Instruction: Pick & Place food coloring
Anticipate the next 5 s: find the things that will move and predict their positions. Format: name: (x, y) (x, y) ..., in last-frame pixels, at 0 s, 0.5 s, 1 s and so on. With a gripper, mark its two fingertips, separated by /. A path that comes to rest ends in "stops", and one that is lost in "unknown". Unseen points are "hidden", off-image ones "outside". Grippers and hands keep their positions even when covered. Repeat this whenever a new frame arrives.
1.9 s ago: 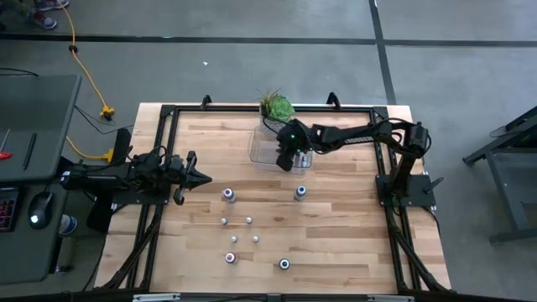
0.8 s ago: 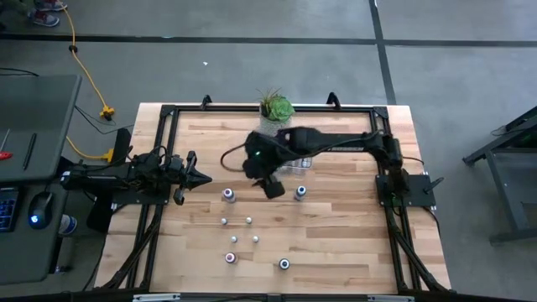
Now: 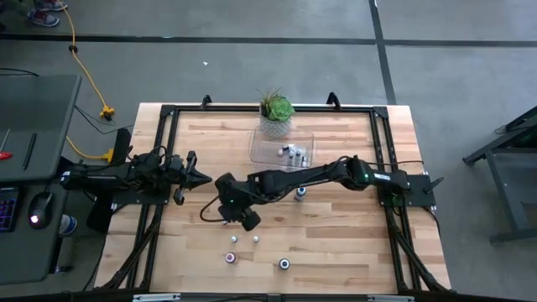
right gripper: (227, 222)/(223, 214) (227, 230)/(223, 221) (226, 227)/(221, 219) (226, 226)/(221, 218) (226, 226)/(221, 218) (225, 225)/(221, 219) (225, 225)/(222, 219) (225, 224)/(222, 220) (224, 219)/(221, 215) (229, 193)/(227, 189) (243, 167)/(242, 163)

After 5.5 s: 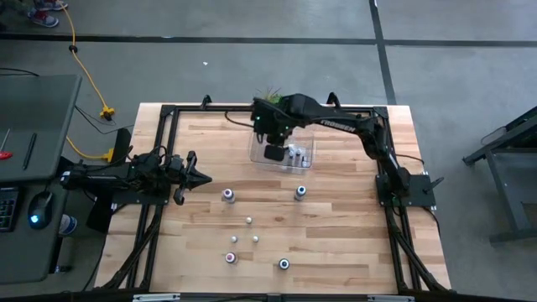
right gripper: (258, 143)/(259, 138) (271, 140)/(272, 136) (280, 141)/(282, 138) (285, 149)/(287, 145) (288, 151)/(289, 146) (289, 152)/(291, 145) (284, 156)/(286, 149) (272, 185)/(270, 178) (256, 213)/(253, 205) (251, 222)/(249, 215) (248, 224)/(248, 216)

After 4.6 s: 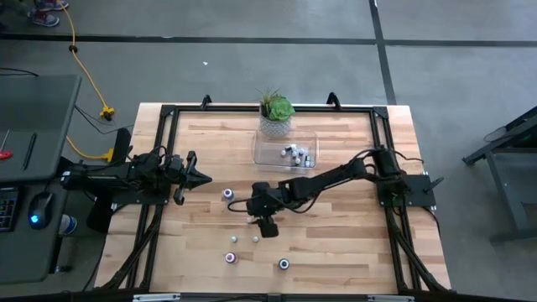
small white-capped food coloring bottle: (249, 221) (249, 221) (249, 221) (249, 221) hidden hidden hidden (279, 145) hidden hidden hidden
right gripper: (250, 223)/(249, 216) (248, 225)/(248, 216) (247, 224)/(247, 217) (247, 224)/(247, 218) (245, 222)/(245, 218) (249, 193)/(250, 189) (265, 157)/(266, 153) (275, 148)/(277, 143) (283, 149)/(285, 145) stops

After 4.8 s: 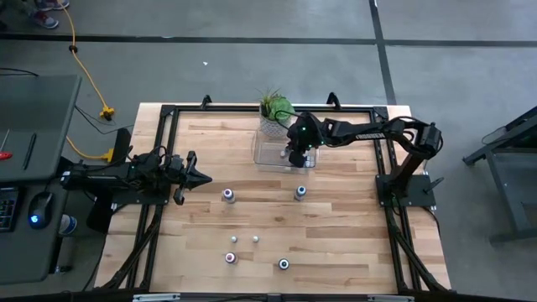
right gripper: (285, 151)/(287, 147) (285, 151)/(287, 147) (285, 150)/(287, 146) (285, 150)/(287, 146) (286, 151)/(288, 146) (284, 154)/(286, 145) (276, 158)/(277, 149) (269, 182)/(268, 173) (263, 206)/(261, 197) (257, 221)/(255, 213) (251, 237)/(249, 229)

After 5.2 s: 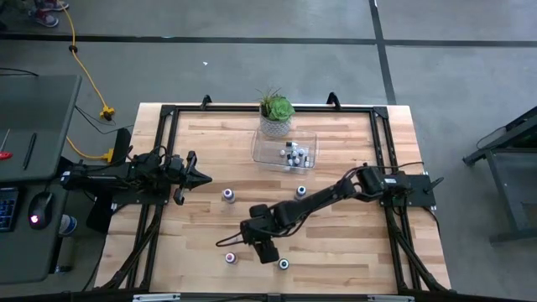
right gripper: (249, 243)/(247, 235) (251, 243)/(248, 236) (250, 241)/(249, 237) (251, 229)/(249, 224) (259, 194)/(259, 190) (273, 151)/(275, 146) (277, 141)/(279, 137) (277, 139)/(280, 136) (276, 143)/(278, 139) (271, 154)/(272, 149) (267, 166)/(266, 158)

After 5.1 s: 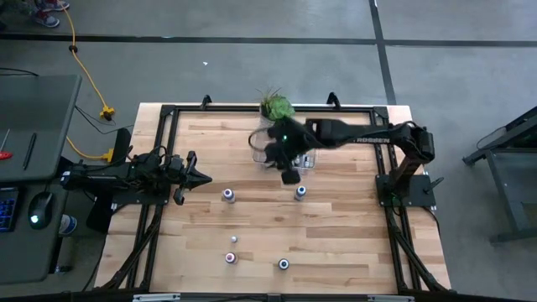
right gripper: (266, 168)/(264, 160) (256, 193)/(255, 184) (247, 218)/(245, 207) (237, 242)/(235, 231) (235, 244)/(232, 232) (234, 245)/(230, 232) stops

